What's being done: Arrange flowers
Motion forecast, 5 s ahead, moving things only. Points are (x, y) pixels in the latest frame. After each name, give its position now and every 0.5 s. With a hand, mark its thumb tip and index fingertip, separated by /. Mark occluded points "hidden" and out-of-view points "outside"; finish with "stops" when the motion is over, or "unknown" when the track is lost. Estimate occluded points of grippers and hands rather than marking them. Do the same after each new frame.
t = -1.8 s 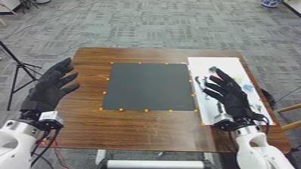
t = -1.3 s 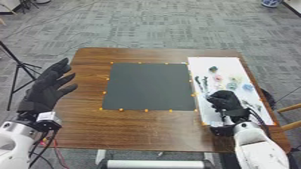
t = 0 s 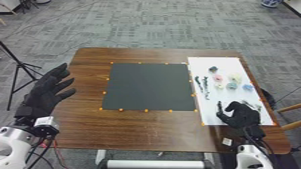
narrow green sprig: (220, 111) (225, 112) (230, 113) hidden (231, 114) (231, 114) hidden hidden hidden hidden hidden
left hand: (53, 78)/(66, 64) (53, 78)/(65, 64) (52, 78)/(65, 64) (51, 77)/(63, 63) (50, 77)/(63, 62) (50, 76)/(63, 62) (50, 76)/(62, 62) (49, 76)/(61, 62) (46, 75)/(59, 61) (38, 70)/(52, 56) (33, 58)/(48, 43)
right hand: (218, 114)/(226, 110) (220, 116)/(228, 111) (222, 117)/(230, 112) (221, 114)/(229, 109) (230, 118)/(239, 112) (227, 122)/(237, 116) (229, 120)/(235, 115) (230, 119)/(234, 115) (224, 117)/(226, 114) (199, 107)/(202, 103) (165, 83)/(166, 79)

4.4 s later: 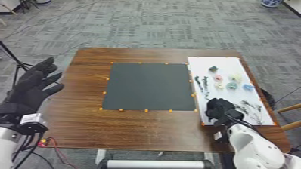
left hand: (40, 73)/(53, 58) (32, 61)/(47, 46) (37, 46)/(53, 31) (45, 36)/(61, 20) (57, 33)/(73, 18) (65, 32)/(80, 18) (68, 34)/(83, 20) (67, 36)/(83, 22) (64, 38)/(80, 24) (53, 43)/(69, 28) (45, 54)/(60, 39)
right hand: (206, 113)/(209, 110) (171, 81)/(172, 77) (141, 90)/(143, 84) (121, 96)/(123, 89) (117, 97)/(119, 90) (116, 98)/(119, 91) (114, 100)/(117, 93) (115, 100)/(118, 93) (114, 94)/(120, 87) (120, 81)/(127, 74) (186, 79)/(200, 72)

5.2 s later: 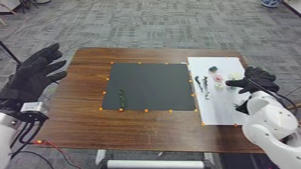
branching yellow-green sprig: (249, 111) (249, 111) (249, 111) (209, 99) (168, 87) (155, 91) (149, 95) (146, 96) (144, 97) (143, 97) (146, 98)
left hand: (44, 59)/(58, 45) (45, 61)/(60, 47) (45, 62)/(60, 47) (45, 60)/(59, 46) (44, 58)/(59, 44) (50, 49)/(65, 35) (59, 33)/(75, 19) (63, 25)/(79, 11) (67, 25)/(84, 10) (70, 24)/(87, 10) (59, 26)/(77, 11)
right hand: (227, 83)/(246, 75) (249, 109)/(263, 96) (251, 117)/(257, 114) (213, 104)/(218, 99) (175, 90)/(178, 85) (159, 93)/(162, 88) (151, 97)/(155, 92) (148, 98)/(152, 93) (145, 96)/(149, 91) (142, 94)/(148, 90) (140, 94)/(151, 90)

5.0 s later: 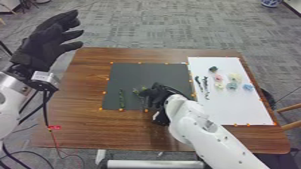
forked dark green sprig: (203, 87) (203, 87) (203, 87) (202, 87) (196, 88) (191, 90) (185, 91) (179, 93) (172, 95) stops
left hand: (59, 26)/(77, 11) (47, 46)/(63, 31) (32, 70)/(46, 56) (33, 70)/(46, 57) (33, 67)/(46, 54) (33, 64)/(47, 51) (32, 62)/(47, 48) (32, 59)/(47, 46) (32, 57)/(46, 43) stops
right hand: (140, 94)/(151, 90) (196, 68)/(196, 57) (203, 98)/(211, 94) (210, 98)/(219, 93) (202, 98)/(209, 93) (194, 98)/(199, 94) (187, 98)/(190, 94) (180, 99)/(184, 95) (173, 100)/(178, 96) (168, 102)/(176, 95) (166, 102)/(176, 94)

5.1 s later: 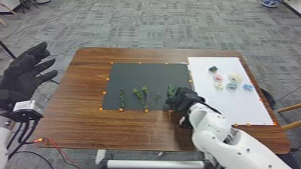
left hand: (32, 57)/(46, 43) (32, 57)/(46, 44) (32, 58)/(46, 45) (31, 57)/(46, 44) (31, 51)/(46, 37) (40, 41)/(56, 28) (63, 27)/(79, 14) (82, 16)/(98, 4) (86, 20)/(103, 9) (86, 21)/(103, 11) (75, 19)/(92, 8)
right hand: (166, 101)/(176, 94) (176, 95)/(187, 87) (202, 86)/(212, 72) (206, 91)/(215, 81) (199, 88)/(204, 80) (178, 87)/(179, 81) (135, 89)/(133, 83) (102, 90)/(98, 84) (105, 89)/(101, 81) (104, 92)/(100, 85) (104, 91)/(101, 80)

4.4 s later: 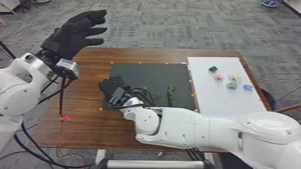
teal flower: (231, 86) (231, 86) (231, 86) hidden (231, 86) (230, 87) hidden hidden (203, 79) (148, 76) (121, 81)
left hand: (88, 21)/(105, 11) (77, 20)/(95, 9) (66, 18)/(84, 6) (54, 35)/(72, 22) (52, 45)/(69, 32) (52, 46)/(69, 34) (51, 46)/(67, 33) (49, 45)/(65, 33) (51, 45)/(67, 32) (58, 39)/(73, 26) (64, 31)/(79, 18)
right hand: (103, 92)/(100, 86) (104, 91)/(101, 81) (104, 90)/(101, 76) (165, 70)/(171, 50) (216, 79)/(225, 65) (229, 93)/(236, 83) (228, 92)/(233, 84) (228, 89)/(231, 82) (201, 82)/(202, 74) (149, 79)/(145, 69) (121, 84)/(116, 74)

